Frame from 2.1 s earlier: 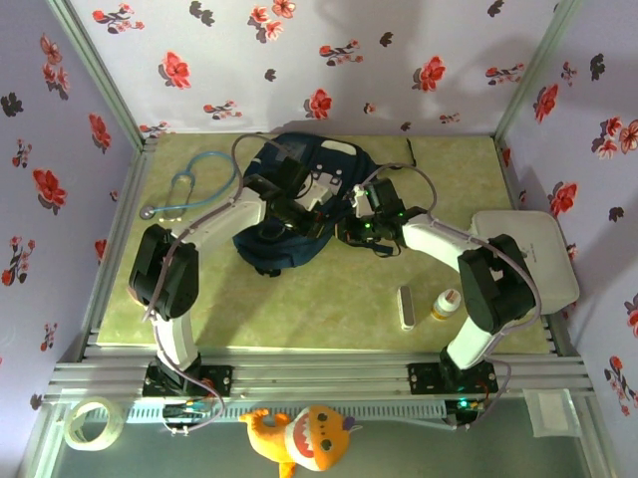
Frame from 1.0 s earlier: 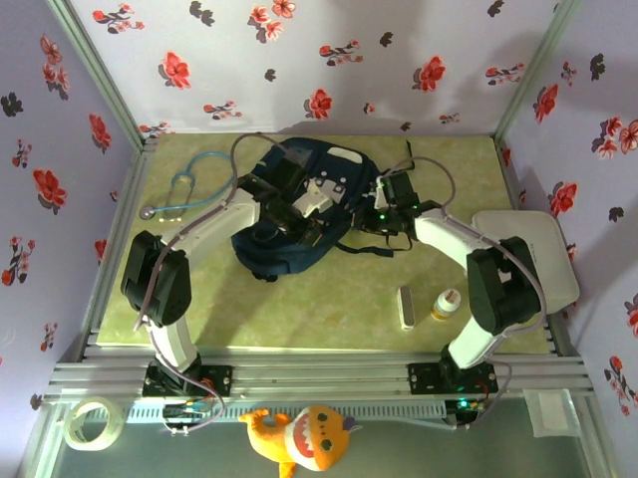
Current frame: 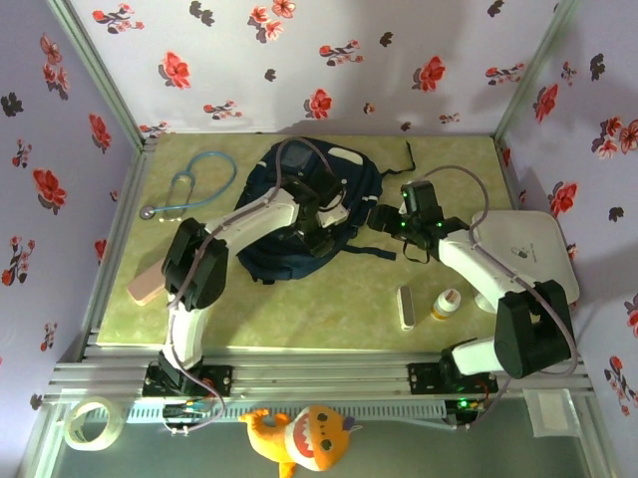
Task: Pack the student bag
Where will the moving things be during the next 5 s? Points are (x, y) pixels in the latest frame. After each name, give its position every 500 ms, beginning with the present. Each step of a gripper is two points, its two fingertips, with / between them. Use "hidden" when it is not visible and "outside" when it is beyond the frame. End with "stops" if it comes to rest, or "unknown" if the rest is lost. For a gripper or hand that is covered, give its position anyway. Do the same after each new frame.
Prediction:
robot's left gripper: (308, 233)/(321, 248) (307, 232)/(312, 238) (304, 220)/(305, 221) stops
robot's right gripper: (374, 218)/(397, 226) (375, 220)/(397, 228) (367, 212)/(388, 220) (349, 194)/(364, 199) (339, 184)/(347, 187) (335, 195)/(343, 197) (337, 205)/(344, 207) (340, 213)/(348, 214) (344, 218)/(347, 218) (346, 217)/(346, 217) (329, 234)/(329, 234)

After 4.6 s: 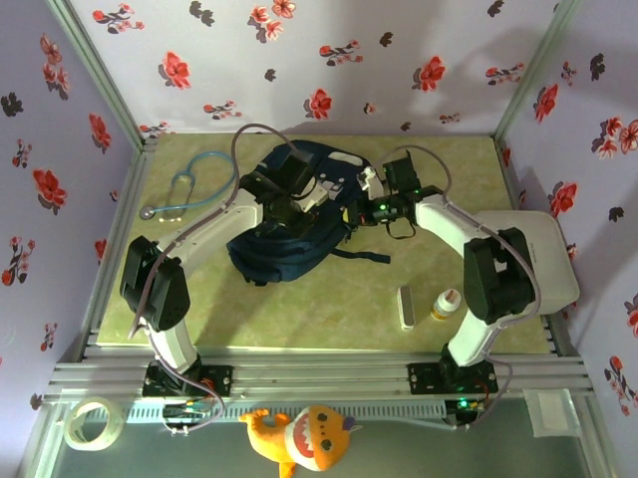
navy blue backpack: (299, 209) (303, 208) (306, 207) (309, 206) stops
robot's left gripper: (302, 223)/(303, 224) (306, 224)/(306, 224) (316, 215)/(317, 215) (322, 209)/(323, 210) (325, 204)/(325, 204) (326, 204)/(327, 204) (327, 205)/(329, 205) (314, 213)/(326, 216) (319, 246)/(332, 246) (323, 240)/(333, 239) (326, 241)/(326, 241)
robot's right gripper: (346, 218)/(346, 218) (326, 238)/(326, 238) (320, 242)/(321, 242) (321, 240)/(325, 240) (351, 200)/(362, 212) (342, 189)/(350, 205) (335, 186)/(342, 202) (334, 198)/(337, 203) stops

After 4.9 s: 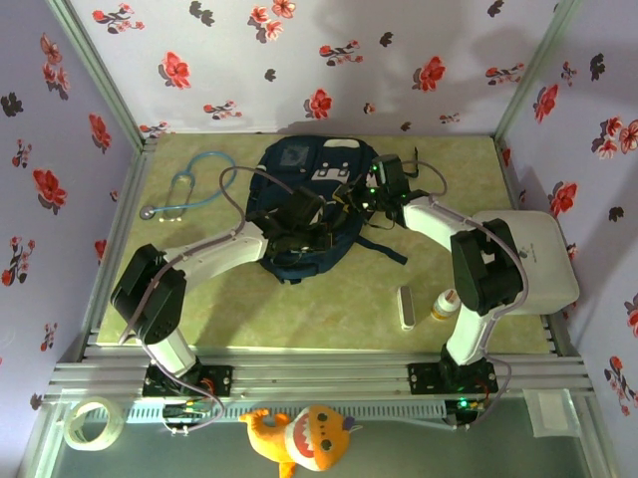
navy blue backpack: (312, 205) (321, 207) (329, 208) (337, 209) (339, 208) (340, 208) (343, 209) (344, 210) (345, 210) (343, 209) (331, 204)
robot's left gripper: (326, 241)/(327, 241) (301, 242)/(301, 242) (294, 239)/(294, 239) (334, 242)/(334, 242) (343, 243)/(343, 243) (342, 245)/(342, 245) (317, 251)/(317, 251) (295, 236)/(295, 236) (290, 222)/(290, 222) (284, 205)/(284, 205) (243, 205)/(257, 205)
robot's right gripper: (334, 197)/(336, 201) (348, 196)/(349, 199) (360, 193)/(366, 207) (382, 213)/(390, 231) (369, 226)/(376, 242) (368, 231)/(371, 238) (382, 228)/(384, 231) (385, 228)/(386, 231) (387, 228)/(388, 230) (381, 228)/(382, 230) (350, 219)/(357, 229)

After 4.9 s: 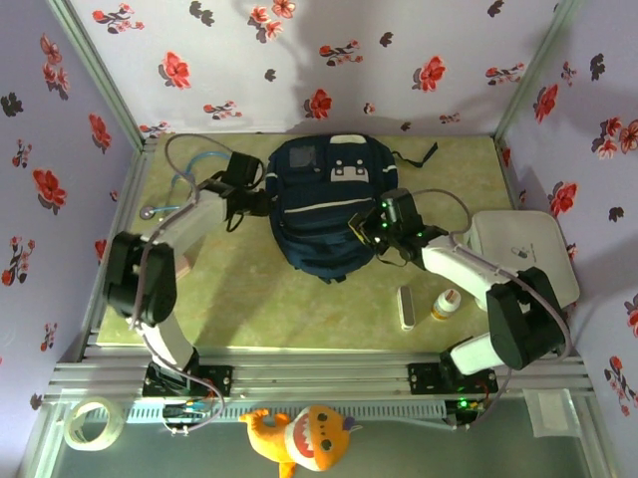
pink pencil case: (159, 278) (159, 278) (159, 278) (159, 278) (176, 272) (215, 258) (223, 255) (226, 256) (232, 257) stops
robot's left gripper: (253, 202)/(264, 203) (198, 220)/(226, 212) (147, 262)/(175, 239) (125, 290)/(145, 261) (142, 288)/(159, 261) (194, 274)/(213, 251) (191, 248)/(217, 226) (207, 259)/(236, 244) (219, 273)/(251, 266) (220, 276)/(248, 269) (222, 275)/(247, 270)
robot's right gripper: (353, 224)/(357, 229) (361, 208)/(377, 224) (364, 208)/(385, 225) (364, 208)/(384, 225) (364, 208)/(385, 225) (365, 208)/(386, 225) (366, 206)/(387, 224) (365, 205)/(388, 224) (365, 206)/(387, 225) (365, 202)/(391, 217) (365, 198)/(395, 204)

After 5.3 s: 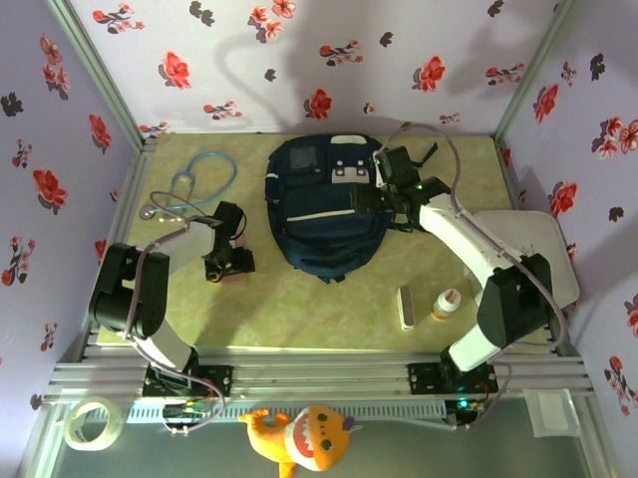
navy blue backpack: (331, 204) (331, 204) (331, 204) (330, 203) (324, 201) (316, 207) (308, 212) stops
pink pencil case: (234, 256) (228, 239) (227, 236) (228, 234) (240, 228) (272, 221) (285, 207) (290, 207) (295, 207) (305, 200) (309, 197)
robot's left gripper: (222, 275)/(246, 270) (215, 261)/(239, 255) (215, 255)/(239, 248) (215, 253)/(239, 247) (231, 251)/(254, 245) (268, 244)/(288, 236) (286, 227)/(304, 216) (283, 228)/(303, 211) (289, 219)/(296, 212) (306, 207)/(311, 201) (263, 224)/(275, 210)
robot's right gripper: (360, 198)/(389, 196) (344, 219)/(359, 205) (339, 237)/(349, 222) (340, 221)/(340, 220) (323, 178)/(323, 178) (300, 169)/(301, 169) (295, 165)/(295, 165) (296, 163)/(296, 163) (298, 165)/(298, 165) (302, 167)/(302, 167) (307, 165)/(307, 165)

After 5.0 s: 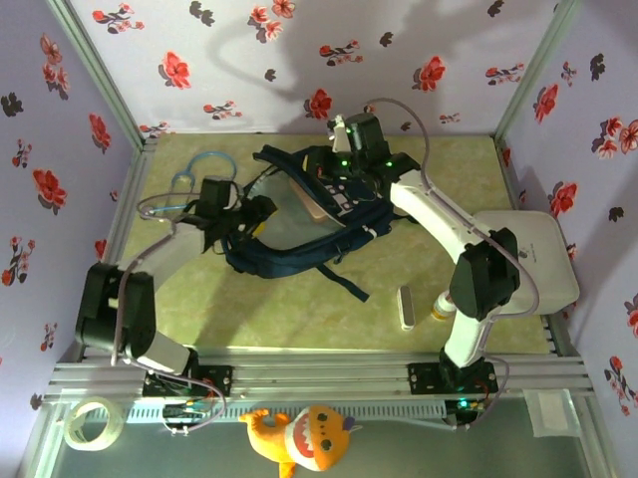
navy blue backpack: (309, 212) (307, 213) (308, 213) (314, 213) (320, 212) (325, 213) (329, 214) (329, 214) (324, 205) (318, 198) (318, 198)
robot's left gripper: (264, 224)/(276, 210) (193, 240)/(212, 219) (221, 203)/(246, 188) (244, 202)/(266, 187) (267, 235)/(290, 218) (289, 246)/(316, 232) (259, 214)/(286, 207) (269, 205)/(289, 199) (280, 208)/(296, 200) (288, 229)/(302, 223) (273, 227)/(289, 224)
robot's right gripper: (307, 165)/(307, 165) (289, 217)/(305, 217) (336, 221)/(357, 233) (336, 217)/(351, 229) (343, 183)/(357, 194) (365, 170)/(383, 182) (371, 214)/(389, 226) (363, 229)/(380, 241) (362, 208)/(378, 216) (361, 189)/(377, 197) (367, 187)/(384, 196)

